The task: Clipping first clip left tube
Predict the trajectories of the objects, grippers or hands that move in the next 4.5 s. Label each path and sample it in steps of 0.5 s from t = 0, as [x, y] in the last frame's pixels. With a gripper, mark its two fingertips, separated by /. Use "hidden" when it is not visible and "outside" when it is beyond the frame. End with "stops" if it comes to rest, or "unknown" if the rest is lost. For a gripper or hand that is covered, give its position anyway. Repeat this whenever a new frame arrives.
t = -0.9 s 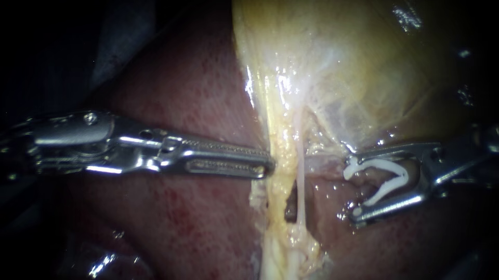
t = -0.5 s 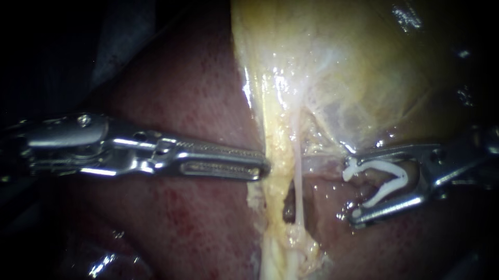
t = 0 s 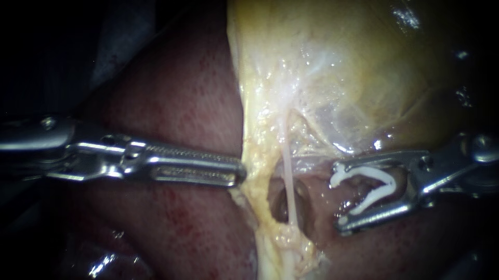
white surgical clip: [364, 190] [335, 206] [310, 220] [296, 222] [284, 219] [273, 226] [264, 233] [258, 230] [252, 227] [248, 226]
right gripper: [334, 166]/[340, 230] [308, 183]/[307, 241] [285, 198]/[280, 254] [273, 201]/[266, 255] [264, 198]/[256, 249] [255, 205]/[245, 255] [248, 214]/[237, 259] [240, 218]/[233, 252] [233, 222]/[229, 245] [228, 224]/[226, 240]

